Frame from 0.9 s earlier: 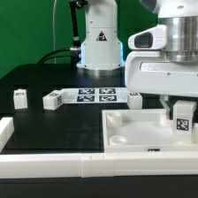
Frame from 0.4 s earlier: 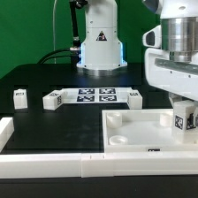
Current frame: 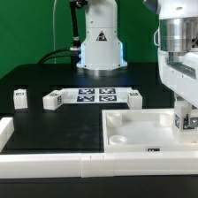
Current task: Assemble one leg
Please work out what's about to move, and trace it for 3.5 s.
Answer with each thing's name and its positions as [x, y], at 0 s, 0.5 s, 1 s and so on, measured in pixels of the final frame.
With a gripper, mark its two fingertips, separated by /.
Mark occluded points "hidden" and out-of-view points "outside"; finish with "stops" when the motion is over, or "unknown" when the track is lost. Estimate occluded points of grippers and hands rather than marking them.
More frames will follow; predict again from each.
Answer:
white table leg with tags: [186, 122] [186, 122] [186, 122] [186, 122] [187, 122] [178, 122] [167, 122] [160, 121]
white square tabletop: [152, 131] [152, 131] [152, 131] [152, 131] [152, 131] [145, 130] [137, 128] [132, 127]
gripper: [185, 118]/[193, 123] [178, 115]/outside [170, 120]/outside [169, 121]/outside [178, 121]/[194, 120] [177, 120]/[195, 120] [162, 118]/[178, 122] [150, 115]/[175, 124]

